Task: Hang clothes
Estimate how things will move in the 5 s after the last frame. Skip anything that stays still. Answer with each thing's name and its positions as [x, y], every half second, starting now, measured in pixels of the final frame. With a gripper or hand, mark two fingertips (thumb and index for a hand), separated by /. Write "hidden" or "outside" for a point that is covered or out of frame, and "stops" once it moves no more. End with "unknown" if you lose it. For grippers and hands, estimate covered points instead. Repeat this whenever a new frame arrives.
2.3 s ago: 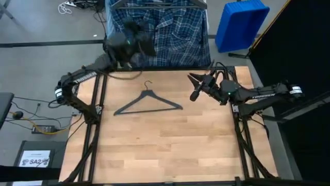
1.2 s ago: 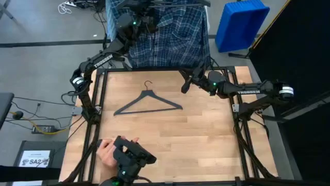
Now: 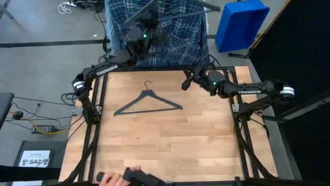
dark gray hanger: [169, 8] [151, 13] [154, 17] [149, 47] [144, 77] [140, 101] stops
left gripper: [145, 7]/[147, 8] [132, 10]/[135, 11] [127, 23]/[129, 24] [131, 48]/[133, 50] [136, 73]/[137, 77] [134, 79]/[136, 85] [111, 17]/[122, 27] [111, 0]/[121, 7] [117, 0]/[126, 3] [116, 0]/[126, 3] [113, 0]/[122, 4]
right gripper: [182, 70]/[185, 67] [189, 65]/[193, 63] [195, 62]/[202, 58] [198, 65]/[204, 60] [202, 67]/[207, 63] [203, 70]/[207, 66] [195, 75]/[197, 73] [187, 86]/[188, 84] [187, 74]/[188, 72] [196, 36]/[198, 34] [202, 8]/[204, 6]
hand on the left: [139, 167]/[118, 175] [122, 179]/[108, 181] outside outside outside outside outside [106, 162]/[79, 142] [105, 147]/[75, 130] [102, 149]/[72, 132] [92, 150]/[64, 133]

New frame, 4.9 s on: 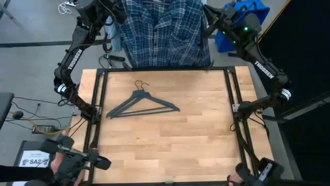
dark gray hanger: [158, 2] [158, 2] [158, 2] [158, 2] [158, 2] [158, 2] hidden hidden hidden [158, 21] [164, 37]
dark blue plaid shirt: [163, 33] [163, 33] [163, 33] [163, 33] [163, 33] [163, 33] [162, 33] [164, 33] [166, 37] [167, 43] [171, 53]
left gripper: [113, 0]/[123, 4] [109, 0]/[117, 4] [110, 0]/[118, 3] [113, 0]/[119, 2] [115, 0]/[120, 2] [117, 0]/[120, 2] [117, 0]/[120, 2] [116, 0]/[121, 2] [120, 2]/[126, 7] [124, 4]/[130, 13] [114, 1]/[119, 9]
right gripper: [203, 7]/[205, 5] [199, 14]/[200, 12] [201, 9]/[204, 5] [203, 6]/[209, 1] [197, 11]/[202, 3] [191, 13]/[199, 7] [192, 13]/[198, 9] [194, 10]/[196, 7] [189, 14]/[192, 12] [185, 22]/[187, 20] [202, 45]/[203, 42]
hand on the left: [94, 151]/[65, 132] [87, 148]/[59, 138] [90, 150]/[63, 141] [94, 153]/[68, 147] [96, 153]/[70, 146] [98, 156]/[71, 148] [98, 156]/[71, 148] [97, 155]/[70, 140] [99, 161]/[78, 139] [100, 167]/[84, 142] [87, 177]/[67, 157]
hand on the right: [230, 183]/[238, 173] [225, 171]/[242, 163] [226, 169]/[249, 159] [226, 166]/[244, 154] [221, 165]/[233, 148] [213, 169]/[223, 153] [214, 167]/[222, 155] [217, 172]/[218, 159] [214, 175]/[220, 170] [216, 181]/[226, 181] outside

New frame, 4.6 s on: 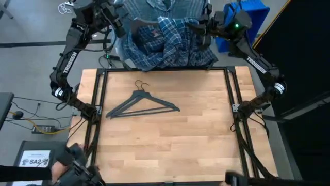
dark gray hanger: [157, 24] [166, 41] [174, 53] [179, 63] [168, 71] [163, 83] [164, 81] [161, 85] [167, 94] [172, 100] [169, 98]
dark blue plaid shirt: [167, 44] [172, 55] [185, 75] [191, 87] [186, 96] [184, 100] [181, 99] [176, 102] [176, 105] [174, 105] [174, 104]
left gripper: [123, 5]/[129, 13] [112, 0]/[116, 8] [122, 20]/[126, 28] [130, 42]/[131, 52] [142, 58]/[141, 69] [146, 71]/[143, 81] [143, 70]/[142, 76] [141, 77]/[141, 81] [156, 88]/[155, 91] [168, 96]/[168, 99] [164, 94]/[163, 97]
right gripper: [185, 25]/[186, 23] [207, 50]/[208, 47] [205, 64]/[206, 61] [217, 79]/[220, 71] [197, 90]/[200, 81] [191, 98]/[194, 89] [194, 97]/[198, 88] [198, 100]/[202, 91] [192, 107]/[197, 99] [184, 108]/[187, 102] [182, 102]/[184, 97]
hand on the left: [97, 168]/[81, 145] [84, 179]/[63, 160] outside outside outside outside outside outside outside outside outside

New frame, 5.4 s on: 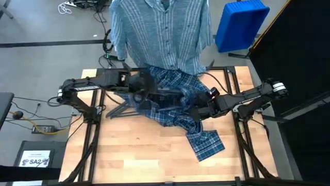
dark gray hanger: [164, 95] [160, 92] [165, 92] [167, 96] [167, 98] [169, 91] [173, 90] [178, 88] stops
dark blue plaid shirt: [173, 104] [173, 104] [175, 104] [178, 104] stops
right gripper: [187, 105]/[189, 101] [189, 107]/[192, 102] [185, 102]/[189, 97] [185, 102]/[188, 98] [190, 102]/[193, 97] [194, 102]/[198, 96] [195, 102]/[199, 97] [197, 103]/[201, 98] [193, 106]/[198, 100] [190, 110]/[195, 102] [193, 110]/[196, 100]

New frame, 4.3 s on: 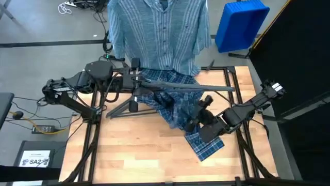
dark gray hanger: [180, 88] [180, 88] [179, 88] [182, 93] [183, 96] [176, 86] [158, 78] [139, 79] [139, 89] [137, 95] [138, 98]
dark blue plaid shirt: [179, 104] [179, 104] [179, 104] [179, 105] [179, 105] [176, 105] [179, 106] [187, 107] [189, 107] stops
left gripper: [158, 86]/[158, 89] [158, 86]/[158, 89] [157, 86]/[157, 89] [160, 89]/[159, 93] [161, 91]/[160, 95] [153, 84]/[153, 87] [141, 76]/[142, 80] [133, 75]/[134, 79] [137, 84]/[138, 87] [133, 89]/[133, 92] [130, 89]/[131, 97]
right gripper: [189, 110]/[194, 102] [192, 110]/[196, 101] [195, 110]/[198, 99] [182, 106]/[185, 97] [169, 103]/[172, 96] [170, 101]/[172, 97] [186, 104]/[187, 101] [211, 111]/[212, 108] [216, 112]/[218, 109] [221, 108]/[222, 105] [222, 106]/[224, 103]

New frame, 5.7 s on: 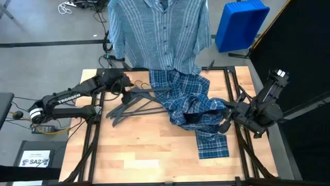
dark blue plaid shirt: [191, 107] [191, 107] [194, 108] [203, 114] [205, 122] [194, 122] [190, 121] [188, 121] stops
left gripper: [133, 84]/[134, 94] [159, 89]/[159, 98] [182, 96]/[181, 104] [195, 116]/[192, 122] [190, 118]/[188, 123] [171, 100]/[170, 108] [162, 92]/[162, 102] [156, 88]/[156, 98] [150, 84]/[151, 94] [136, 60]/[137, 69] [137, 53]/[141, 62]
right gripper: [222, 105]/[223, 102] [217, 101]/[218, 98] [218, 101]/[219, 98] [224, 96]/[226, 93] [226, 90]/[227, 87] [213, 100]/[214, 92] [207, 105]/[208, 96] [202, 108]/[204, 100] [197, 112]/[201, 104] [194, 99]/[197, 90] [189, 74]/[191, 64]

